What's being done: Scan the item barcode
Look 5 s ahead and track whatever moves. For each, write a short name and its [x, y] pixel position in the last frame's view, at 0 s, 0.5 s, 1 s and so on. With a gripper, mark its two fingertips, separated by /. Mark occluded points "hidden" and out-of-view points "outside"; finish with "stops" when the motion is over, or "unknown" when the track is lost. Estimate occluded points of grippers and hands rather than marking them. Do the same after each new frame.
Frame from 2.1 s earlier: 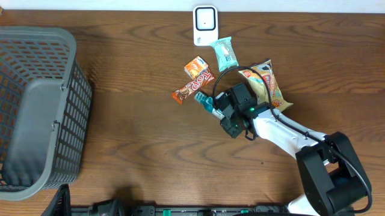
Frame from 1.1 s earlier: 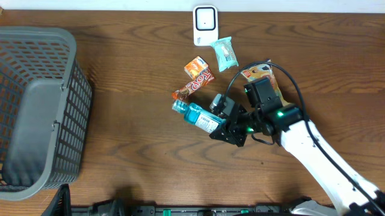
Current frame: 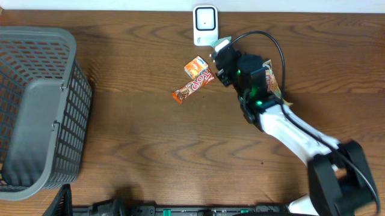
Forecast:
blue mouthwash bottle: hidden hidden hidden [228, 80] [218, 89] [218, 89] [219, 90] [214, 93] [209, 95] [209, 95] [212, 96]
robot's left gripper: [68, 183]/[117, 195] [70, 181]/[117, 190] [72, 174]/[116, 179] [73, 174]/[117, 178] [70, 174]/[114, 173] stops
robot's right gripper: [219, 51]/[227, 46] [225, 45]/[232, 40] [204, 66]/[206, 65] [197, 82]/[221, 79] [218, 71]/[237, 79] [218, 81]/[233, 86] [216, 79]/[221, 80] [219, 87]/[225, 89] [197, 90]/[215, 109] [199, 94]/[218, 112] [204, 84]/[227, 95]

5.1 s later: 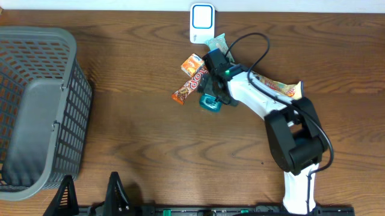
blue mouthwash bottle: [212, 97] [216, 97] [215, 97] [208, 97] [198, 99] [199, 99] [200, 98] [203, 99] [205, 99] [208, 100] hidden
red candy bar: [191, 85] [191, 85] [191, 85] [187, 86] [179, 86] stops
robot's right gripper: [205, 87]/[228, 97] [211, 92]/[225, 96] [208, 92]/[222, 95] [209, 92]/[215, 93] [207, 98]/[218, 96] [195, 82]/[219, 86] [199, 75]/[219, 82] [202, 77]/[212, 80] [203, 79]/[207, 79] [204, 69]/[208, 69] [206, 63]/[211, 62]

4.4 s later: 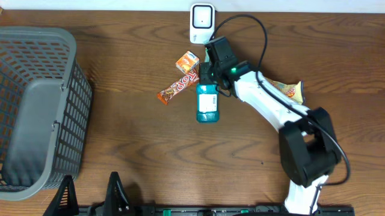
blue mouthwash bottle: [208, 100] hidden hidden hidden [199, 80] [201, 80] stops
robot's right gripper: [203, 71]/[208, 71] [206, 63]/[211, 63] [199, 66]/[204, 65] [200, 67]/[205, 66] [202, 67]/[207, 68] [203, 61]/[210, 61] [203, 61]/[212, 61] [204, 64]/[214, 65] [203, 71]/[223, 71] [192, 75]/[222, 63] [213, 74]/[230, 52]

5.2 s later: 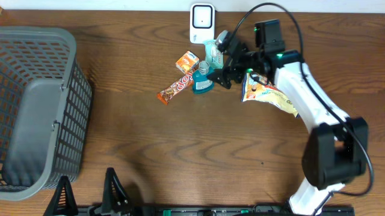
blue mouthwash bottle: [203, 80] [203, 80] [202, 80] [200, 80] [199, 81] [202, 84] [209, 82] [214, 78] hidden [210, 11] [211, 14]
robot's left gripper: [66, 175]/[109, 167] [58, 177]/[100, 161] [54, 179]/[95, 159] [54, 179]/[94, 159] [53, 179]/[94, 159] [54, 179]/[94, 159] [56, 179]/[97, 160] [60, 177]/[101, 162] [64, 176]/[105, 164] stops
robot's right gripper: [207, 75]/[220, 53] [199, 75]/[207, 52] [194, 77]/[199, 54] [186, 80]/[191, 57] [189, 75]/[190, 70] [191, 74]/[194, 70] [203, 66]/[208, 65] [204, 57]/[212, 54] [208, 26]/[214, 22] [196, 4]/outside [205, 12]/[208, 7]

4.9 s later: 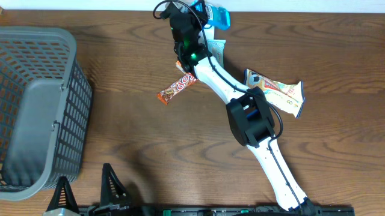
blue mouthwash bottle: [211, 14] hidden hidden hidden [365, 114] stops
yellow snack bag: [273, 92] [273, 92] [273, 92] [273, 92] [273, 92] [273, 92] [273, 92] [273, 92] [267, 91] [248, 86] [217, 81]
robot's left gripper: [64, 175]/[105, 163] [72, 176]/[106, 164] [77, 177]/[105, 164] [77, 177]/[105, 164] [77, 177]/[105, 164] [79, 177]/[107, 165] [81, 177]/[109, 167] [78, 178]/[107, 168] stops
robot's right gripper: [200, 8]/[203, 4] [284, 15]/[289, 11] [341, 66]/[349, 64] [370, 97]/outside [358, 76]/outside [276, 43]/[304, 42] [259, 81]/[271, 58] [268, 92]/[282, 72] [272, 92]/[272, 92] [247, 86]/[247, 86] [218, 83]/[218, 83]

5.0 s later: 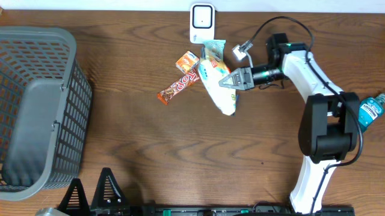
yellow snack bag: [218, 80] [214, 83] [210, 85] [209, 80] [209, 76] [209, 76] [207, 79] [190, 78] [191, 55] [206, 55] [206, 58]
robot's left gripper: [78, 178]/[106, 168] [78, 178]/[106, 168] [78, 178]/[106, 168] [78, 178]/[106, 168] [78, 178]/[106, 168] [78, 178]/[106, 168] [78, 178]/[106, 168] [76, 178]/[105, 168] [73, 177]/[99, 162] [68, 178]/[93, 160] [68, 178]/[93, 160]
robot's right gripper: [219, 83]/[219, 83] [214, 84]/[214, 84] [211, 88]/[211, 88] [210, 85]/[210, 85] [210, 77]/[210, 77] [210, 77]/[210, 77] [213, 83]/[213, 83] [190, 83]/[190, 83] [192, 46]/[192, 46] [197, 4]/[198, 4] [182, 50]/[198, 42]

